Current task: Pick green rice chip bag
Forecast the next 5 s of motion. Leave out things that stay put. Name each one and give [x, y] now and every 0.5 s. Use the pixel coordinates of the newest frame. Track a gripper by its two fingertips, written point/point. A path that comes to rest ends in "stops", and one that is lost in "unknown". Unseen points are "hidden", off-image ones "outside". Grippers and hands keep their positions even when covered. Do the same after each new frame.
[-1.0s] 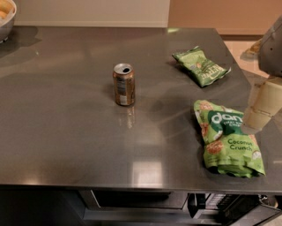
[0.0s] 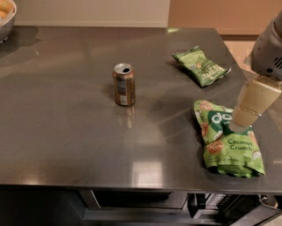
green rice chip bag: [229, 139] [229, 139] [229, 139] [229, 139] [229, 139] [229, 139] [230, 138] [230, 134] [228, 124] [222, 111] [215, 95]
robot gripper: [236, 130]/[246, 61] [225, 133]/[258, 77] [220, 136]/[265, 95] [216, 138]/[270, 112] [211, 140]/[271, 124] [210, 143]/[265, 135] [214, 142]/[256, 137] [220, 137]/[246, 132] [220, 127]/[241, 121] [215, 113]/[235, 107] [208, 97]/[228, 90]

